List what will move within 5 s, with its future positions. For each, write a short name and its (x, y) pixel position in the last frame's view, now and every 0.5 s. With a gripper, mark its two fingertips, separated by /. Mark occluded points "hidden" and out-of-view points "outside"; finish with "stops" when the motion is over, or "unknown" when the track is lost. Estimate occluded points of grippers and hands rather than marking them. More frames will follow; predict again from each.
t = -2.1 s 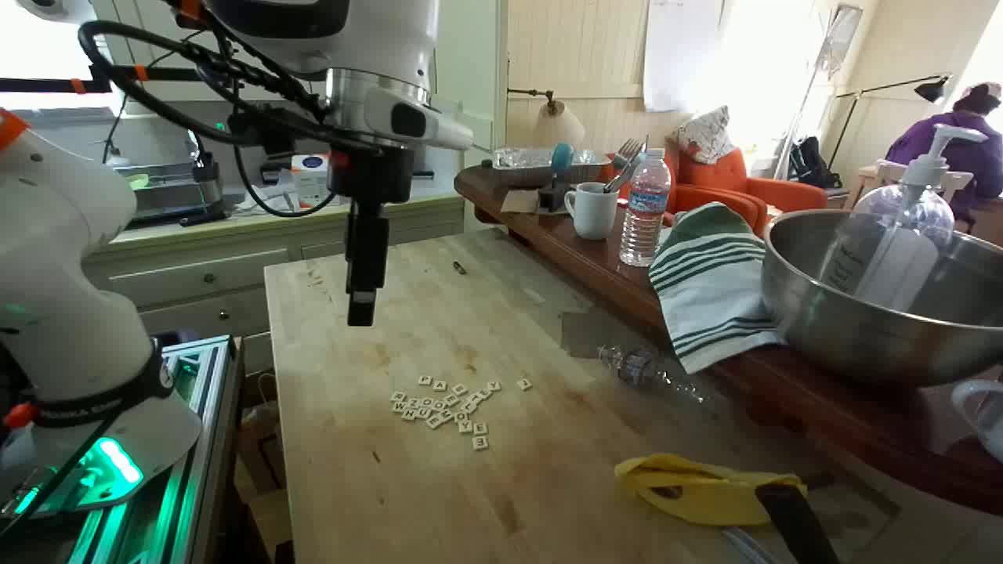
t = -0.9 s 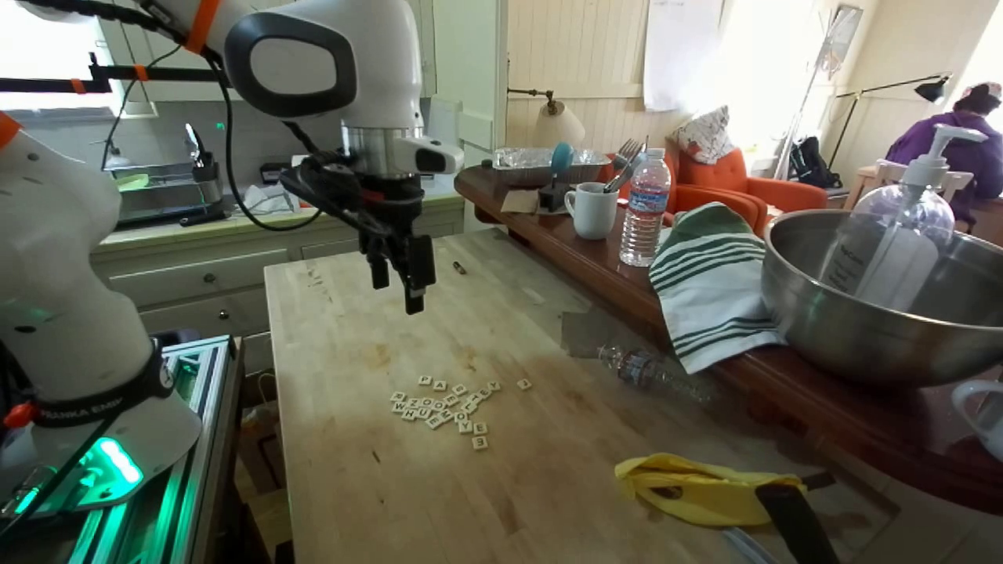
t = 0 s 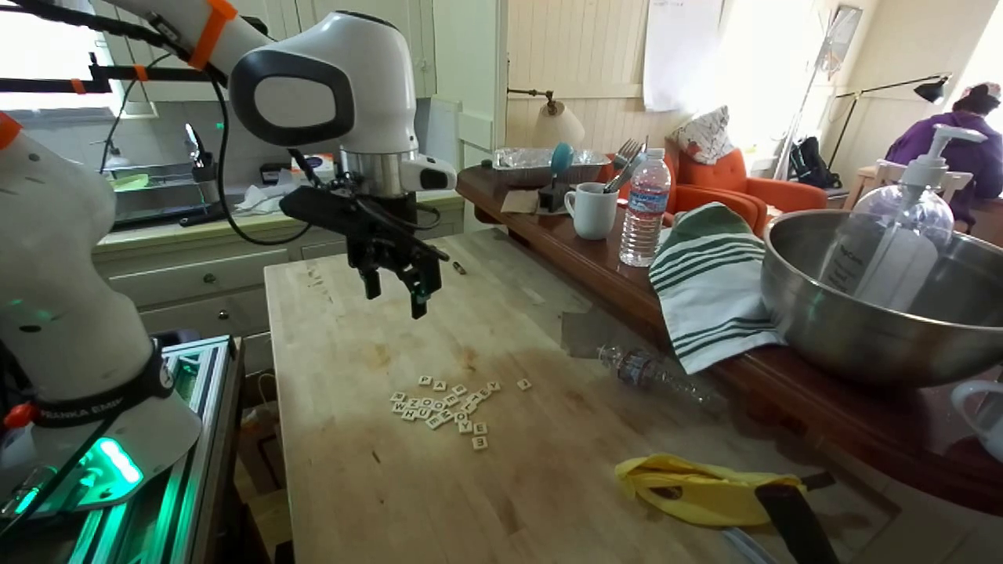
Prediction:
gripper: (418, 316)/(375, 298) (426, 331)/(406, 326) (444, 337)/(443, 337) (445, 337)/(444, 337) (450, 339)/(439, 335) (457, 334)/(428, 322) (458, 328)/(422, 311) (446, 335)/(422, 324) (430, 350)/(428, 348) (424, 364)/(423, 364) (431, 378)/(430, 378)

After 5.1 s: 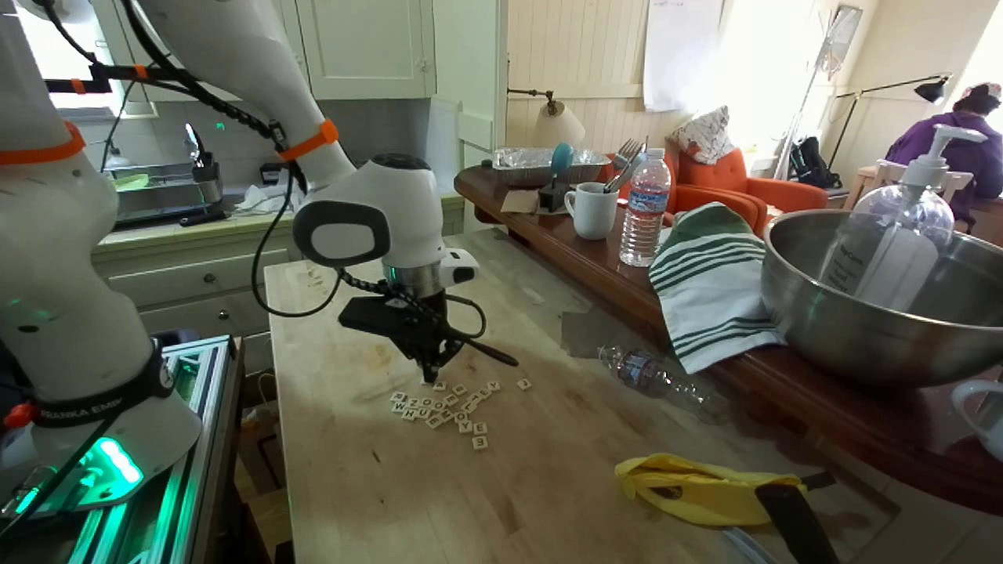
cream letter tile: (426, 381) (431, 381) (446, 374) (462, 364) (467, 357) (470, 351) stops
gripper: (432, 378)/(431, 378) (436, 378)/(436, 378) (450, 371)/(449, 371) (468, 360)/(467, 360) (474, 351)/(474, 351) (474, 349)/(474, 349) (479, 331)/(479, 330) (435, 334)/(434, 334) (427, 359)/(427, 359) (440, 372)/(440, 372) (440, 382)/(439, 382)

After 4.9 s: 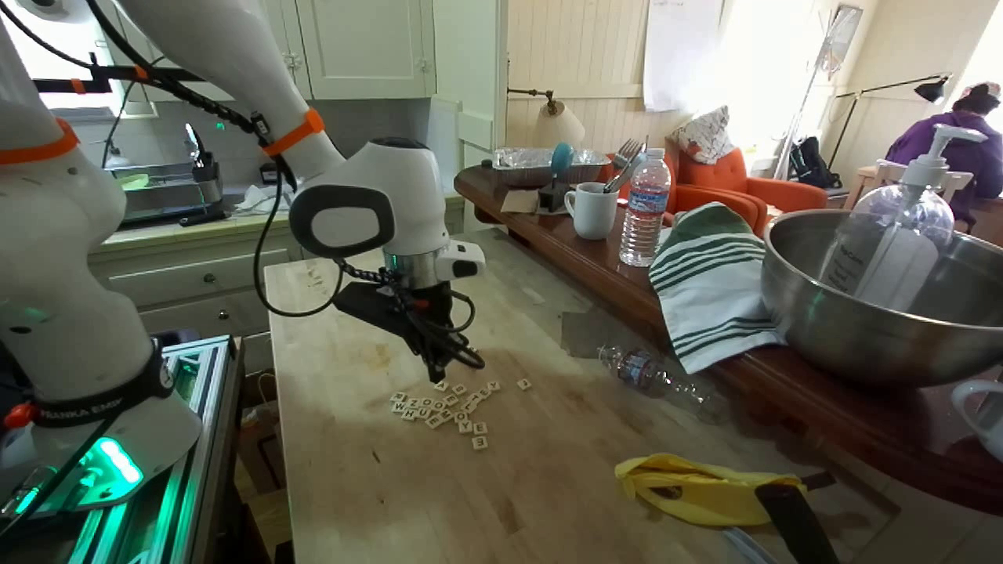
gripper: (438, 379)/(438, 379) (446, 390)/(445, 390) (450, 386)/(450, 385) (451, 386)/(451, 386) (460, 380)/(459, 379) (458, 365)/(457, 365) (457, 362)/(457, 362) (454, 364)/(454, 363) (453, 377)/(453, 377) stops

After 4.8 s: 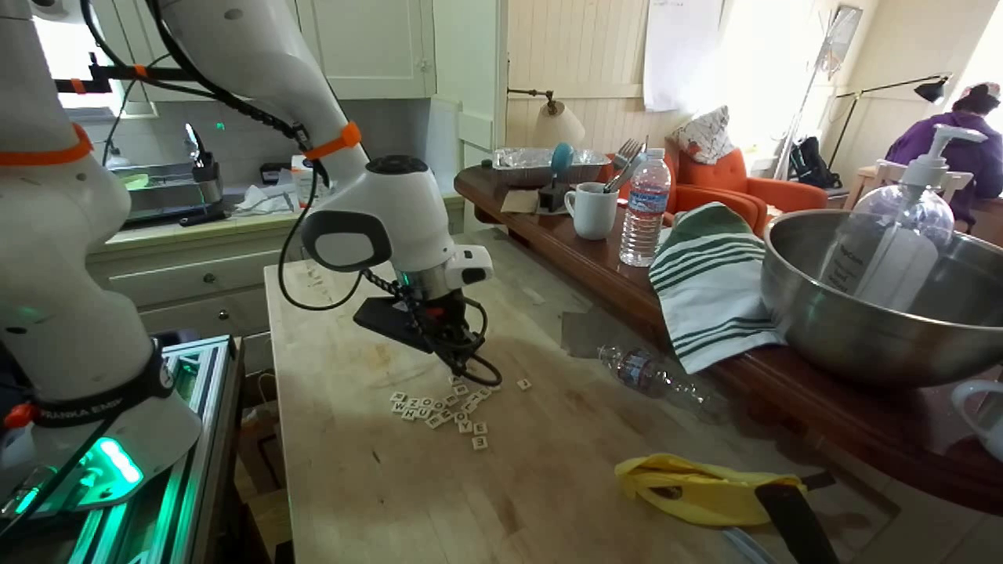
cream letter tile: (456, 379) (457, 379) (469, 380) (488, 378) (502, 372) (502, 366) (495, 361) stops
gripper: (460, 372)/(460, 372) (458, 374)/(458, 374) (466, 375)/(466, 375) (493, 376)/(493, 376) (508, 368)/(508, 367) (504, 361)/(504, 360) (498, 357)/(498, 357) (491, 356)/(491, 356) (496, 355)/(496, 355) (495, 358)/(495, 358) (476, 363)/(476, 363)

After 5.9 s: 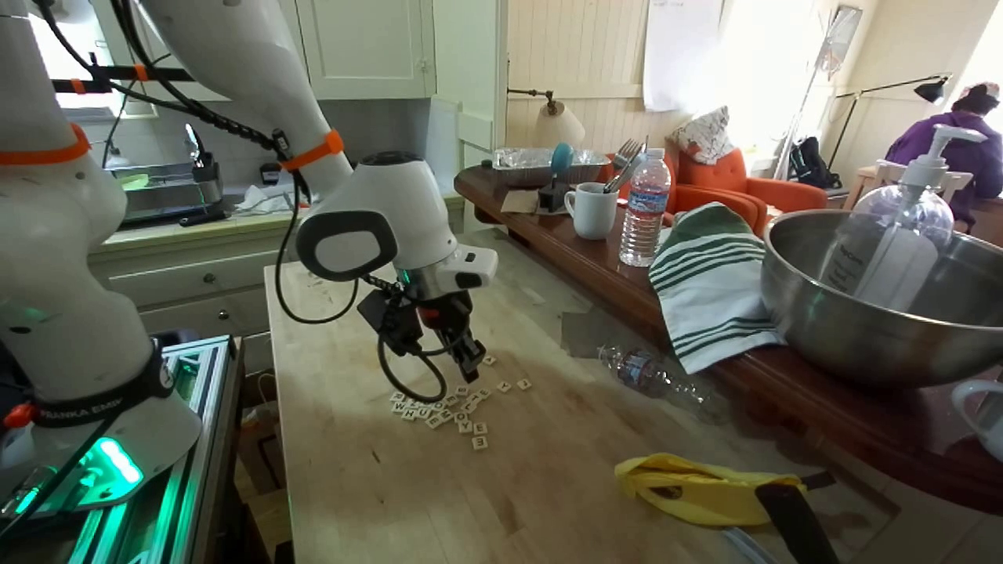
gripper: (472, 378)/(472, 378) (468, 379)/(468, 379) (465, 373)/(464, 373) (456, 381)/(455, 381) (460, 392)/(454, 385) (463, 396)/(452, 380) (467, 394)/(451, 371) (472, 388)/(457, 369) (464, 384)/(463, 384) (468, 389)/(468, 389) (483, 379)/(483, 379)

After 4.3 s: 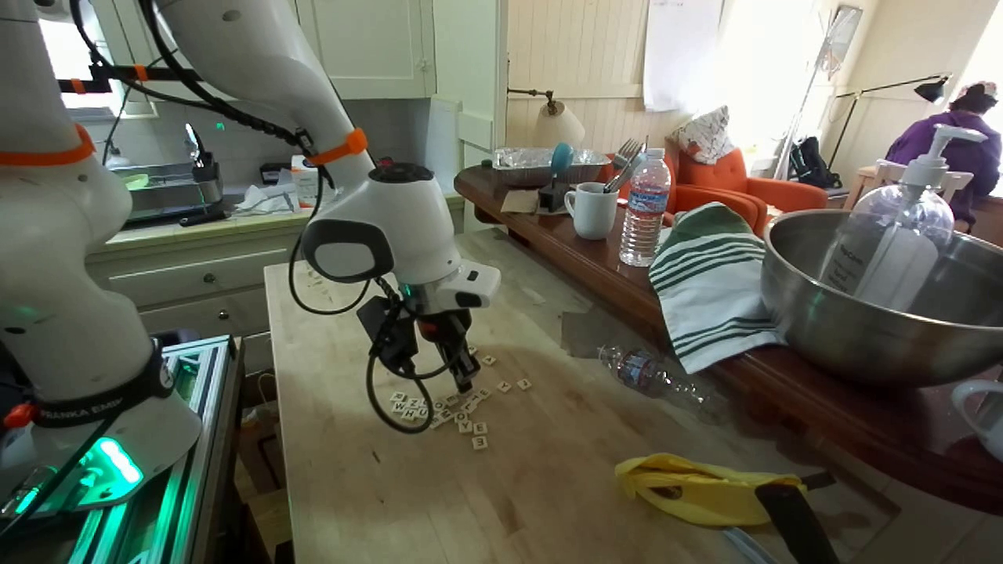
cream letter tile: (464, 390) (474, 387) (483, 382) (492, 377) (496, 372) (498, 368) (497, 367) (497, 365) (495, 362) (488, 356) (487, 356)
gripper: (465, 388)/(465, 388) (475, 385)/(475, 384) (489, 377)/(489, 377) (496, 372)/(496, 372) (499, 368)/(499, 368) (501, 364)/(500, 363) (500, 361)/(499, 361) (499, 360)/(498, 360) (497, 357)/(497, 357) (492, 352)/(491, 352) (490, 352)/(490, 352)

